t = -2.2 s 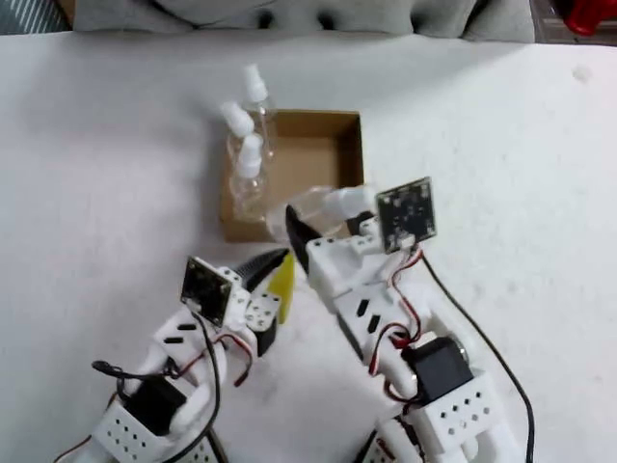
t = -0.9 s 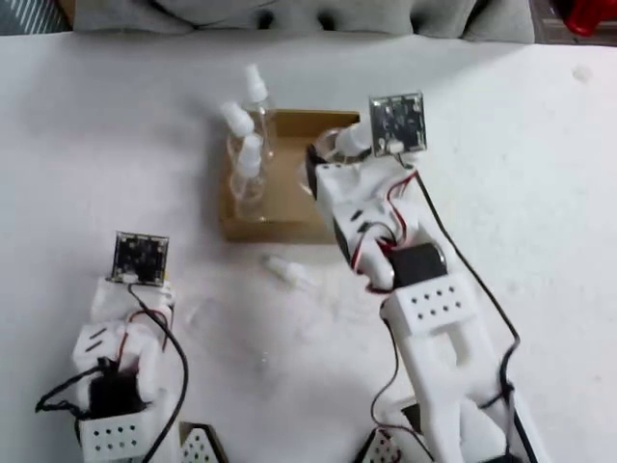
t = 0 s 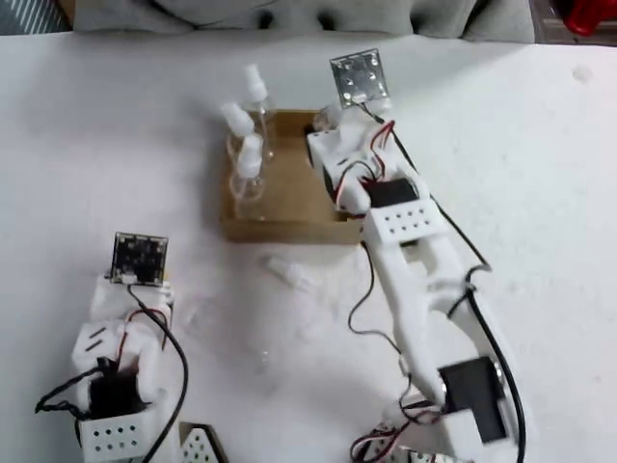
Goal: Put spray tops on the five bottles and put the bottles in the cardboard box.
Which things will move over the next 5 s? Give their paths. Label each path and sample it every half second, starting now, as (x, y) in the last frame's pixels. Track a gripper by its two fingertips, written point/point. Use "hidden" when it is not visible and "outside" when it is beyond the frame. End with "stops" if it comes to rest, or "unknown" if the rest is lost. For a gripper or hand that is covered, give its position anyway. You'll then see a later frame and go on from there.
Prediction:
clear bottle with white spray top: (334, 124) (331, 121) (329, 112) (328, 112) (328, 112) (329, 114) stops
right gripper: (309, 126)/(350, 129) (306, 123)/(347, 126) (304, 112)/(345, 118) (305, 116)/(345, 119) (306, 119)/(345, 120) (308, 123)/(346, 123) (307, 125)/(348, 125) (305, 126)/(354, 120) (305, 128)/(365, 110) (310, 143)/(378, 117) (322, 179)/(394, 153)

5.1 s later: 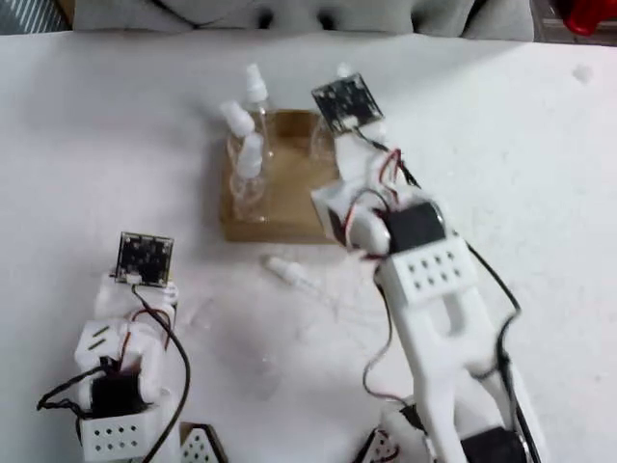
clear bottle without top: (231, 343) (231, 343) (231, 343) (231, 343) (231, 343) (236, 340) (317, 302) (373, 290) (412, 297) (424, 296) (428, 294)
left gripper: (163, 273)/(169, 274) (138, 266)/(144, 266) (113, 258)/(120, 257) (108, 256)/(115, 255) (111, 265)/(118, 264) stops
right gripper: (325, 186)/(397, 160) (285, 276)/(345, 225) (246, 366)/(292, 290) (229, 386)/(272, 305) (234, 386)/(263, 339) (243, 376)/(269, 334) (335, 328)/(354, 288) (390, 313)/(406, 272) (422, 321)/(438, 274) (446, 325)/(465, 278) (467, 328)/(491, 282)

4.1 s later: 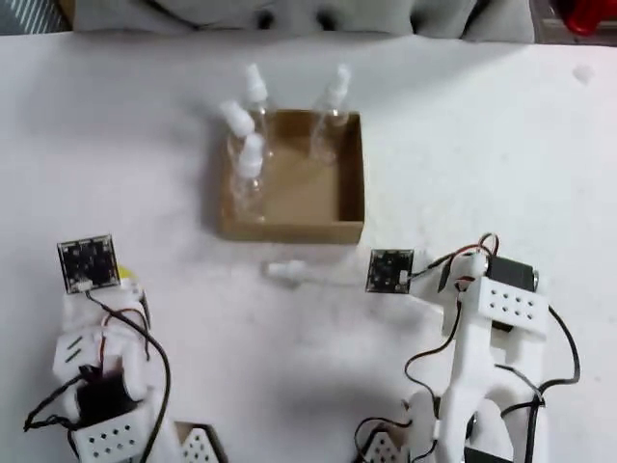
clear bottle without top: (420, 298) (425, 296) (429, 294) (433, 292) (436, 288) (440, 280) (445, 276) (448, 282) (450, 287) stops
right gripper: (428, 322)/(444, 275) (450, 326)/(470, 279) (472, 329)/(496, 282) (485, 326)/(515, 290) (486, 308)/(523, 292) (486, 279)/(526, 273) (484, 262)/(526, 265) (484, 265)/(525, 276) (484, 268)/(525, 287) (484, 264)/(524, 286) (468, 261)/(507, 285)

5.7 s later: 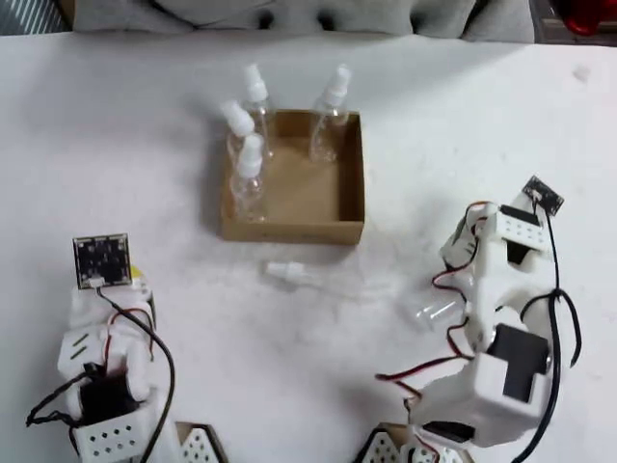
clear bottle without top: (453, 293) (459, 288) (499, 273) (523, 264) hidden (547, 275) (544, 275) (542, 274) (540, 273) stops
left gripper: (126, 267)/(133, 266) (126, 267)/(133, 266) (126, 267)/(133, 266) (126, 267)/(133, 266) (126, 267)/(133, 266) (128, 267)/(135, 266) (134, 266)/(141, 265) (139, 265)/(146, 265) (143, 255)/(150, 255) (177, 249)/(188, 249) (246, 266)/(294, 271)
right gripper: (449, 272)/(490, 301) (457, 255)/(507, 272) (479, 266)/(528, 259) (495, 270)/(541, 249) (508, 275)/(550, 253) (519, 285)/(562, 263) (517, 285)/(560, 262) (514, 284)/(558, 262) (511, 284)/(555, 261) stops

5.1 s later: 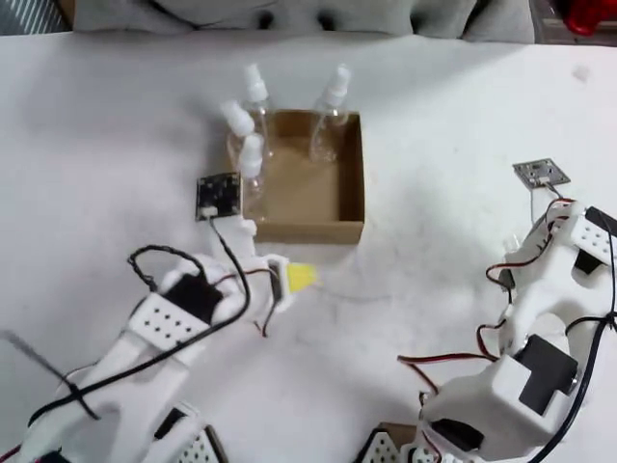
clear bottle without top: (536, 276) (534, 278) (532, 279) (531, 279) (529, 278) (527, 278) (526, 278) (525, 278) (524, 277) (522, 276) (518, 276)
white spray top with tube: (309, 280) (309, 280) (309, 280) (299, 292) (292, 297) (287, 298) (283, 294) (276, 283) stops
left gripper: (258, 269)/(316, 275) (265, 276)/(320, 268) (268, 279)/(321, 269) (270, 280)/(313, 275) (268, 285)/(304, 289) (265, 291)/(294, 304) (258, 287)/(302, 295) (247, 275)/(301, 244) (249, 279)/(300, 252) (250, 280)/(299, 255) (246, 278)/(291, 252)
right gripper: (507, 288)/(551, 264) (505, 291)/(549, 267) (503, 291)/(548, 267) (502, 291)/(546, 267) (500, 291)/(545, 267) (499, 291)/(543, 266) (498, 291)/(543, 266) (498, 291)/(543, 266) (497, 291)/(542, 266) (495, 290)/(540, 265) (492, 289)/(537, 264)

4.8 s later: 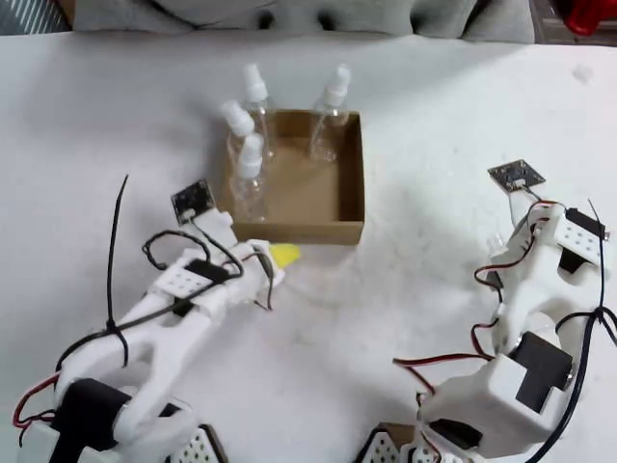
clear bottle without top: (520, 276) (517, 276) (517, 276) (517, 276) (517, 276) (517, 276) (516, 278) (516, 278) (519, 274) (515, 261) (495, 223)
white spray top with tube: (275, 284) (275, 284) (265, 291) (242, 299) (230, 302) (228, 303) (226, 303) (225, 302) (223, 287) (221, 255) (197, 216)
left gripper: (249, 279)/(299, 252) (243, 276)/(280, 252) (242, 273)/(269, 254) (234, 276)/(256, 276) (228, 280)/(253, 290) (226, 281)/(255, 291) (224, 280)/(254, 286) (224, 278)/(248, 283) (221, 264)/(241, 269) (214, 242)/(238, 246) (186, 206)/(213, 206)
right gripper: (494, 289)/(538, 264) (491, 288)/(535, 264) (491, 288)/(535, 264) (491, 288)/(535, 264) (491, 288)/(535, 264) (491, 289)/(535, 265) (490, 291)/(534, 266) (490, 291)/(534, 266) (492, 288)/(538, 265) (487, 266)/(537, 256) (466, 214)/(519, 215)

